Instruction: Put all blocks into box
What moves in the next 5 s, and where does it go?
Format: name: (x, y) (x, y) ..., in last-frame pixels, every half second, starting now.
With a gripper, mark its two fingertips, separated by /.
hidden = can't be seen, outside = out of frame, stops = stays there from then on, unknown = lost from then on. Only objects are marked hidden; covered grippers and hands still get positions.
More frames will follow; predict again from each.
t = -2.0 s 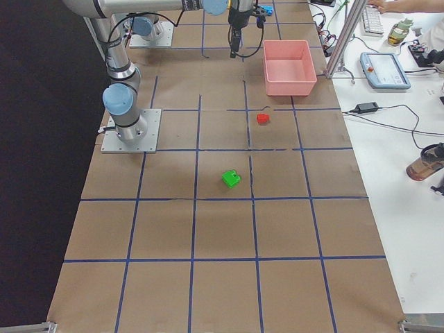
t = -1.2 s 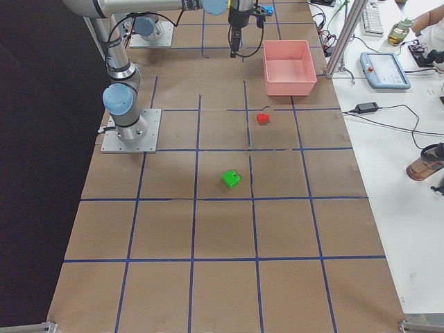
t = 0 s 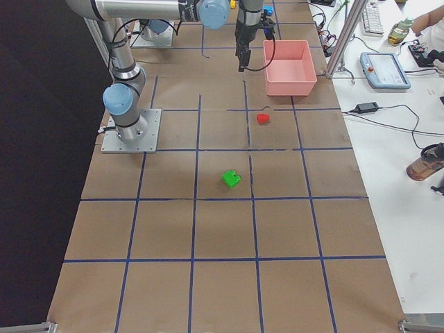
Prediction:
green block: (231, 178) (231, 178) (231, 178) (231, 178) (231, 178) (231, 178) (231, 178) (231, 178) (231, 179) (230, 180) (244, 172)
yellow block: (230, 4) (230, 4) (230, 4) (230, 4) (236, 5) (253, 10) (271, 14) (284, 22) (285, 41) (286, 61) (286, 62)
robot's left gripper: outside outside outside/(235, 5) (232, 4)/(231, 11) (231, 6)/(230, 12) (239, 3)/(238, 7) (266, 6)/(263, 10) (287, 22)/(284, 28) (292, 41)/(288, 47) (294, 29)/(288, 38) (284, 6)/(282, 14)
robot's right gripper: (239, 59)/(242, 73) (241, 86)/(250, 102) (240, 124)/(254, 141) (239, 151)/(252, 168) (233, 162)/(245, 178) (229, 167)/(240, 182) (228, 168)/(238, 182) (228, 168)/(238, 182) (227, 171)/(237, 183) (228, 172)/(237, 183) (238, 171)/(247, 182)

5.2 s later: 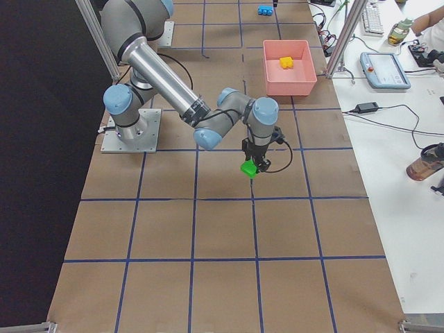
green block: (250, 169) (269, 124) (279, 86) (282, 62) hidden hidden hidden hidden hidden hidden hidden
red block: hidden (263, 119) (263, 119) (263, 119) (263, 119) (263, 119) (263, 119) (263, 119) (263, 119) (264, 118) (270, 113)
blue block: (265, 10) (265, 10) hidden hidden hidden hidden hidden hidden hidden (273, 58) hidden
robot's left gripper: (276, 1)/(275, 9) (269, 2)/(267, 9) (268, 10)/(265, 17) (267, 13)/(265, 17) (269, 9)/(267, 13) (276, 17)/(277, 21) (284, 32)/(286, 37) (287, 39)/(289, 46) (277, 25)/(279, 32) (260, 3)/(262, 12) outside
robot's right gripper: (247, 163)/(257, 174) (271, 120)/(279, 130) (281, 77)/(287, 86) (285, 54)/(288, 64) (286, 62)/(288, 71) (287, 59)/(289, 72) (288, 62)/(291, 76) (282, 90)/(286, 105) (269, 104)/(271, 119) (266, 111)/(268, 125) (266, 118)/(267, 122)

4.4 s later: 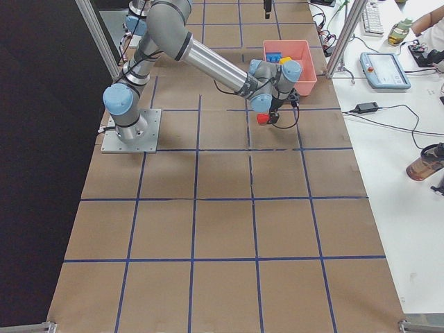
red block: (263, 119) (269, 114) (274, 110) (280, 100) (288, 79) (292, 65) (288, 71) (286, 76) (286, 79) stops
robot's left gripper: (264, 9)/(266, 17) outside/(251, 1) outside outside stops
robot's right gripper: (266, 110)/(268, 124) (266, 117)/(267, 122) (271, 116)/(272, 120) (289, 99)/(290, 104) (295, 79)/(295, 83) (298, 62)/(298, 67) (294, 62)/(294, 66) (292, 63)/(293, 72) (293, 58)/(294, 70) (281, 55)/(284, 69) (256, 51)/(258, 64)

